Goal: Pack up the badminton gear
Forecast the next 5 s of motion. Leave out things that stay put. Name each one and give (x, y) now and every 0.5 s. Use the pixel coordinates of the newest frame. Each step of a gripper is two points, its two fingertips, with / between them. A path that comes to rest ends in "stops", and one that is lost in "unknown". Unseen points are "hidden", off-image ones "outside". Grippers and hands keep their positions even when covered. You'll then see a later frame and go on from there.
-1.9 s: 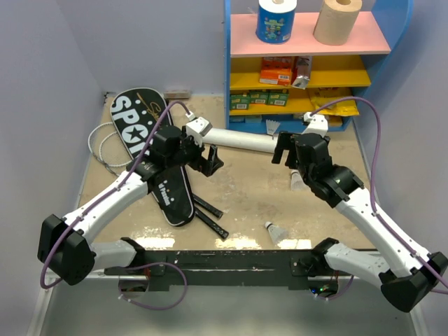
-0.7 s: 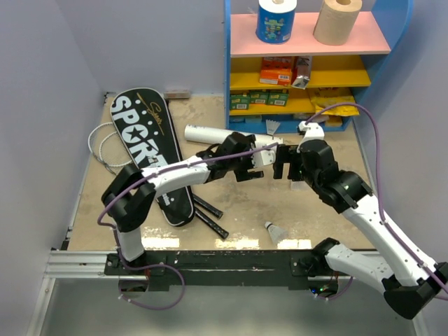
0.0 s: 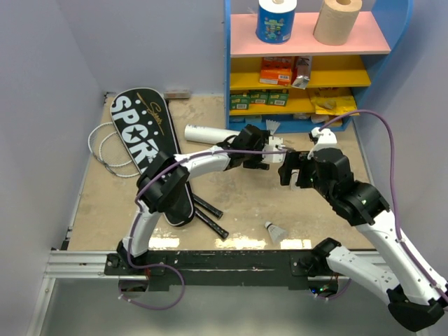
white shuttlecock tube: (234, 139) (234, 140) (233, 141) (234, 142) (235, 147) (224, 146) (214, 144) (201, 158) (183, 202) (199, 212) (209, 212)
clear plastic tube lid: (281, 145) (281, 146) (281, 146) (281, 146) hidden hidden hidden (263, 134) hidden (252, 196) (260, 196)
robot's left gripper: (257, 136)/(257, 158) (252, 134)/(252, 155) (255, 132)/(255, 151) (255, 135)/(255, 150) (261, 147)/(260, 163) (263, 146)/(261, 164) (244, 126)/(245, 145) (207, 151)/(215, 171) (197, 185)/(205, 203) (219, 197)/(224, 216) (230, 197)/(234, 217)
robot's right gripper: (279, 169)/(305, 168) (275, 171)/(301, 170) (275, 173)/(300, 172) (273, 174)/(298, 173) (280, 174)/(305, 174) (289, 170)/(314, 171) (290, 167)/(315, 168) (286, 160)/(311, 160) (283, 160)/(308, 159) (270, 178)/(289, 173) (257, 193)/(267, 188)

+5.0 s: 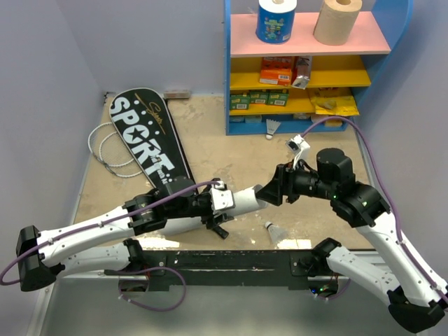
robot's left gripper: (230, 197)/(234, 218) (230, 199)/(234, 219) (229, 198)/(233, 219) (229, 198)/(233, 218) (231, 197)/(235, 217) (231, 197)/(235, 218) (238, 198)/(241, 224) (243, 197)/(246, 222) (245, 197)/(248, 218) (238, 197)/(242, 217) (234, 197)/(238, 217)
robot's right gripper: (256, 194)/(266, 189) (255, 194)/(268, 186) (254, 194)/(267, 186) (250, 199)/(262, 193) (250, 198)/(259, 193) (250, 198)/(259, 193) (251, 200)/(259, 195) (253, 200)/(261, 195) (254, 200)/(265, 193) (259, 193)/(273, 183) (255, 199)/(263, 193)

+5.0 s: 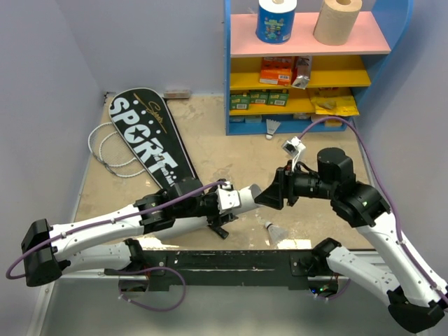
white shuttlecock tube: (206, 213) (206, 213) (206, 213) (205, 213) (199, 213) (196, 215) (197, 214) (194, 214) (194, 217) stops
clear plastic tube lid: (256, 195) (255, 194) (255, 194) (254, 193) (252, 190) (266, 175) stops
robot's left gripper: (234, 197)/(238, 217) (233, 197)/(238, 217) (232, 197)/(237, 217) (231, 196)/(236, 216) (225, 196)/(231, 215) (222, 197)/(228, 216) (221, 195)/(228, 214) (216, 193)/(224, 212) (217, 197)/(224, 216) stops
robot's right gripper: (255, 199)/(262, 193) (251, 198)/(256, 194) (249, 197)/(251, 195) (250, 195)/(250, 195) (252, 188)/(252, 188) (262, 169)/(262, 169) (260, 171)/(260, 171) (257, 163)/(274, 164) (259, 146)/(278, 142) (262, 137)/(281, 130) (257, 138)/(274, 129)

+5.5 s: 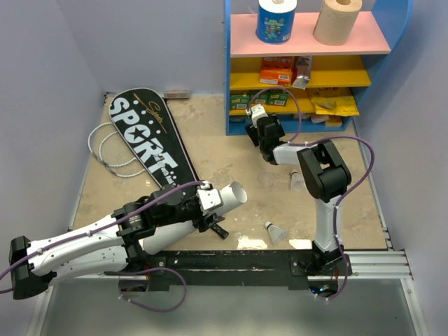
white shuttlecock tube: (194, 218) (194, 218) (194, 218) (194, 218) (194, 218) (195, 218) (209, 211) (216, 201) stops
white shuttlecock: hidden hidden hidden hidden hidden hidden (260, 148) (254, 145) (247, 142) (235, 155) (233, 160)
robot's left gripper: (218, 199)/(225, 218) (218, 199)/(225, 218) (218, 199)/(225, 218) (218, 199)/(225, 218) (218, 199)/(225, 218) (218, 198)/(225, 218) (228, 187)/(238, 204) (230, 172)/(240, 187) (233, 174)/(243, 190) (232, 174)/(241, 190) (230, 174)/(239, 191)
robot's right gripper: (260, 133)/(276, 126) (262, 128)/(279, 122) (259, 129)/(274, 123) (263, 128)/(267, 127) (262, 137)/(266, 136) (267, 143)/(272, 142) (260, 144)/(265, 142) (253, 140)/(257, 138) (250, 133)/(253, 131) (236, 153)/(239, 150) (241, 157)/(250, 147)

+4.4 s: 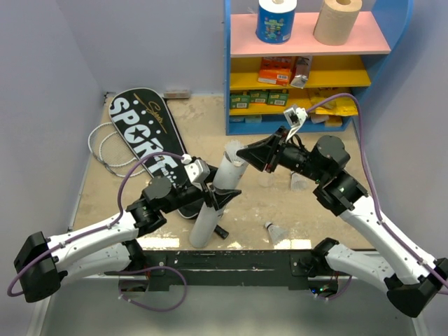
white shuttlecock tube: (218, 199) (218, 199) (211, 201) (198, 205) (197, 213) (199, 218) (199, 218) (198, 217) (196, 216) (193, 215) (190, 216)
white shuttlecock: (235, 154) (233, 160) (232, 165) (233, 174) (237, 189) (240, 197) (241, 198) (240, 196) (239, 194) stops
white shuttlecock: (298, 181) (298, 181) (298, 181) hidden (298, 181) hidden hidden hidden hidden (279, 149) (269, 172)
robot's left gripper: (232, 174)/(241, 190) (230, 174)/(239, 191) (223, 175)/(233, 191) (214, 179)/(224, 197) (219, 195)/(224, 214) (224, 202)/(227, 222) (223, 201)/(227, 222) (223, 201)/(227, 221) (221, 197)/(227, 217) (218, 198)/(224, 216) (215, 197)/(220, 216)
robot's right gripper: (238, 151)/(240, 149) (241, 159)/(249, 149) (251, 140)/(269, 138) (279, 179)/(292, 184) (283, 190)/(294, 199) (288, 181)/(297, 191) (290, 175)/(297, 184) (296, 174)/(296, 174) (298, 159)/(298, 159) (281, 149)/(281, 149) (274, 176)/(274, 176)

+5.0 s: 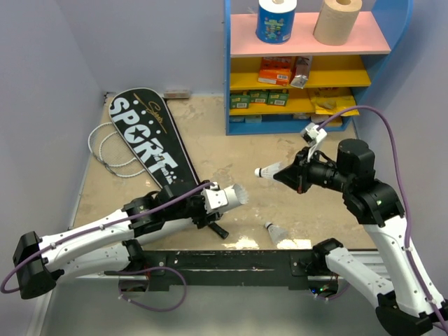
white shuttlecock: (270, 171) (260, 188) (245, 192) (233, 193) hidden hidden hidden hidden hidden hidden hidden
robot's left gripper: (215, 198)/(220, 216) (214, 196)/(220, 214) (214, 195)/(220, 214) (214, 196)/(220, 216) (213, 199)/(217, 219) (210, 199)/(215, 219) (208, 190)/(217, 208) (205, 187)/(215, 203) stops
robot's right gripper: (275, 174)/(275, 174) (266, 189)/(266, 189) (251, 193)/(251, 193) (235, 193)/(235, 193) (217, 204)/(217, 204) (223, 202)/(230, 193) (249, 194)/(265, 191) (268, 216)/(283, 219) (266, 227)/(279, 233) (269, 231)/(281, 239) (270, 225)/(276, 230)

